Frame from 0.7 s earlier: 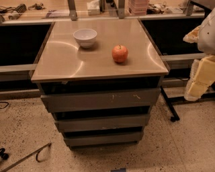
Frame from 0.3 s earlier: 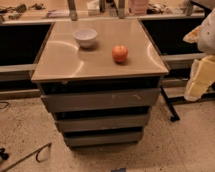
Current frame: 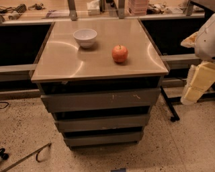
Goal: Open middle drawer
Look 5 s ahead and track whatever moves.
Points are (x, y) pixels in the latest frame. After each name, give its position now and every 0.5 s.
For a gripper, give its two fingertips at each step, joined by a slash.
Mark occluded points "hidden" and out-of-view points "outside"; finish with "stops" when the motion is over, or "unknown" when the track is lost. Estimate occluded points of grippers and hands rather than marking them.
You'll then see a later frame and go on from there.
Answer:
robot gripper: (181, 44)/(185, 102) (167, 64)/(168, 118) (154, 81)/(153, 130) (146, 93)/(145, 138) (145, 96)/(145, 142) (136, 105)/(138, 149) (131, 110)/(134, 153) (129, 115)/(131, 154) (126, 119)/(128, 155) (127, 118)/(128, 153) (125, 116)/(126, 149)

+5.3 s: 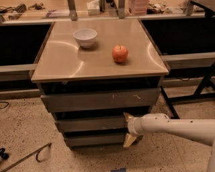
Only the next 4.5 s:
gray drawer: (102, 122) (102, 122) (102, 122) (102, 123) (102, 123) (103, 125) (103, 126) (103, 128) (103, 131) (103, 133)
robot gripper: (124, 113)/(125, 146) (121, 112)/(123, 145) (119, 112)/(122, 144) (119, 113)/(122, 146) (119, 114)/(122, 148) (119, 116)/(122, 150) (119, 118)/(123, 152) (119, 121)/(124, 154) (119, 126)/(125, 158) (118, 128)/(126, 160)

